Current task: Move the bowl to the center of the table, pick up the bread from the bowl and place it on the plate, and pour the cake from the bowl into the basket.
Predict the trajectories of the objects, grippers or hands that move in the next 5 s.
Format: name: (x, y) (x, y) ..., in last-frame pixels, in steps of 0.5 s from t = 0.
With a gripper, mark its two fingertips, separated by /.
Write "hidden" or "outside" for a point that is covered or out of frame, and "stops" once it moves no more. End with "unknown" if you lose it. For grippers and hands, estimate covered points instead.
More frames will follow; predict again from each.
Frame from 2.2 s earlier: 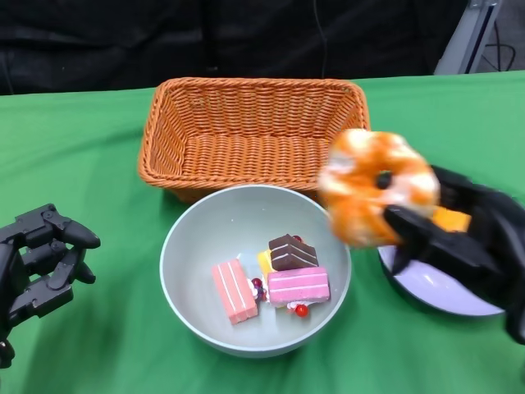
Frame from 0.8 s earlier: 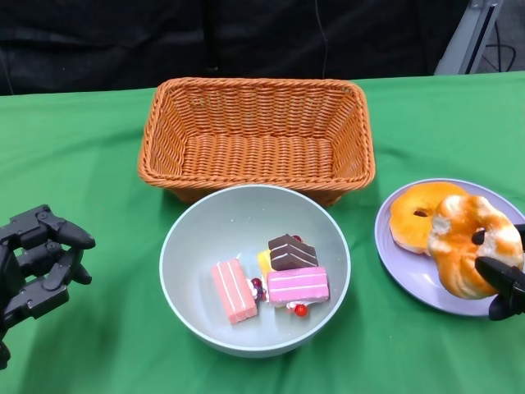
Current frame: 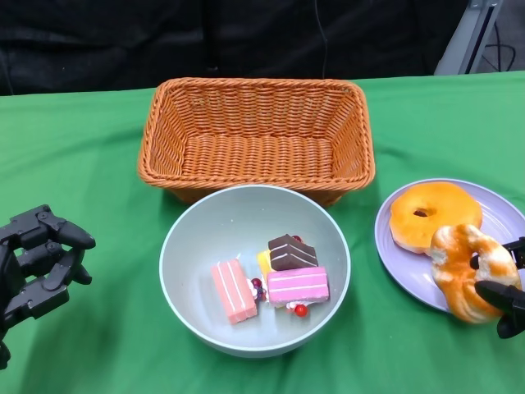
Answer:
twisted orange and white bread ring: (475, 273) (477, 268) (479, 265) (483, 263) (483, 263) (476, 256) (461, 270) (456, 275) (454, 267) (455, 254) (456, 241)
right gripper: (476, 286)/(472, 262) (477, 282)/(473, 258) (480, 276)/(476, 253) (484, 273)/(480, 253) (486, 269)/(481, 252) (483, 273)/(498, 228) (472, 280)/(506, 219) (467, 280)/(505, 213) (459, 272)/(502, 198) (456, 257)/(506, 181) (453, 243)/(510, 164)

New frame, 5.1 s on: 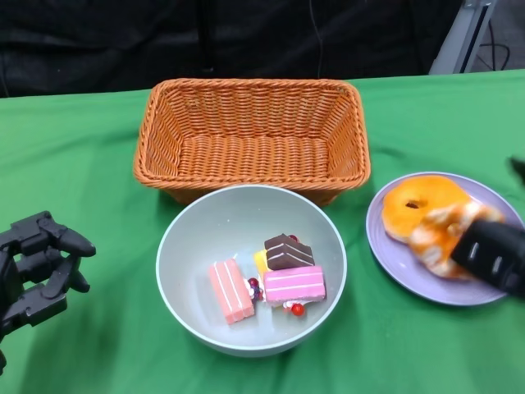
twisted orange and white bread ring: (456, 239) (485, 225) stops
left gripper: (89, 289)/(94, 251) (87, 291)/(94, 253) (87, 291)/(94, 253) (87, 293)/(95, 255) (88, 294)/(96, 255) (87, 293)/(95, 254) (112, 318)/(134, 265) (145, 349)/(188, 284) (162, 365)/(225, 302) (181, 357)/(240, 315) (192, 355)/(240, 329)
right gripper: (453, 240)/(511, 161) (486, 223)/(523, 135) (499, 197)/(523, 117) (506, 133)/(523, 95) (480, 155)/(519, 105) (429, 254)/(441, 275) (410, 292)/(415, 336) (407, 295)/(414, 338) (406, 293)/(414, 337) (400, 295)/(408, 339) (400, 295)/(408, 339)

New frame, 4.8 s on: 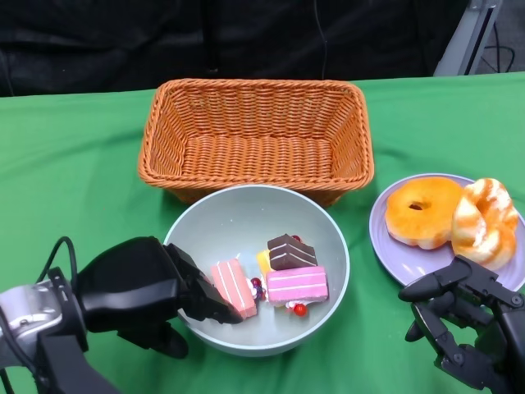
pale blue bowl: (255, 270) (249, 267) (269, 270) (288, 273) (295, 168) (287, 95) (284, 48) (278, 50) (272, 63) (272, 69) (273, 69)
salmon pink cake slice: (236, 291) (234, 290) hidden hidden hidden hidden hidden hidden hidden (291, 155) (291, 155)
bright pink cake slice with cherry: (298, 288) (294, 281) hidden hidden hidden hidden hidden hidden hidden (238, 154) (238, 154)
chocolate cake slice: (292, 254) (286, 247) (304, 247) (322, 248) hidden hidden hidden hidden hidden hidden hidden
yellow cake slice: (272, 275) (267, 270) hidden hidden hidden hidden hidden hidden hidden (276, 136) (276, 136)
left gripper: (186, 355)/(242, 321) (201, 355)/(237, 341) (212, 346)/(239, 323) (223, 338)/(240, 305) (233, 237)/(229, 194) (248, 159)/(227, 117) (267, 84)/(236, 62) (261, 62)/(235, 62) (249, 53)/(231, 75) (238, 47)/(229, 81) (238, 45)/(229, 81)
right gripper: (399, 295)/(407, 340) (402, 295)/(409, 338) (400, 294)/(408, 337) (398, 293)/(407, 337) (399, 295)/(406, 338) (398, 297)/(406, 340) (397, 300)/(406, 343) (398, 302)/(408, 346) (400, 304)/(410, 349) stops

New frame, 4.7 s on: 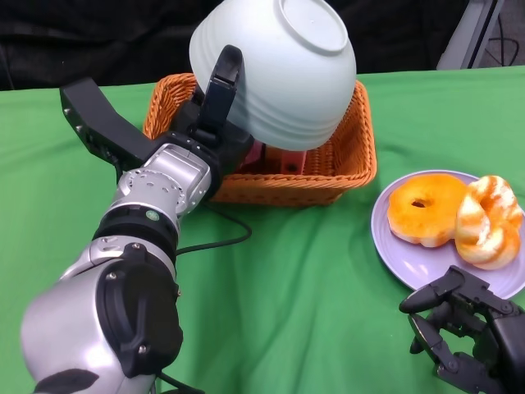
pale blue bowl: (273, 69) (273, 70) (288, 62) (304, 53) (271, 134) (225, 209) (199, 258) (182, 273) (170, 266) (170, 262) (171, 261)
left gripper: (233, 46)/(229, 82) (241, 45)/(230, 80) (260, 75)/(247, 67) (278, 104)/(264, 54) (233, 225)/(241, 190) (187, 305)/(201, 287) (161, 349)/(180, 336) (142, 375)/(179, 349) (128, 389)/(189, 339) (126, 380)/(205, 286) (126, 329)/(197, 260)

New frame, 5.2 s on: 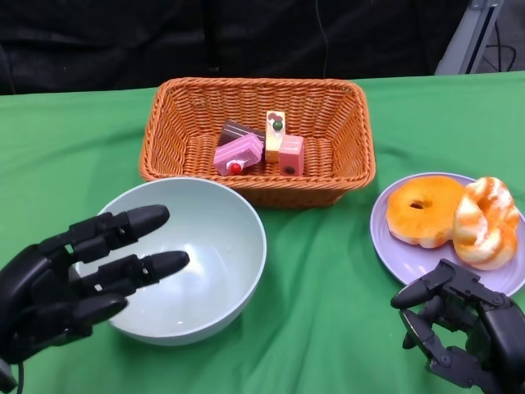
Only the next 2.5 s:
left gripper: (126, 302)/(189, 258) (137, 315)/(184, 294) (148, 328)/(180, 330) (159, 341)/(176, 366) stops
right gripper: (392, 304)/(404, 347) (386, 315)/(398, 355) (380, 326)/(391, 362) (374, 337)/(384, 369) stops

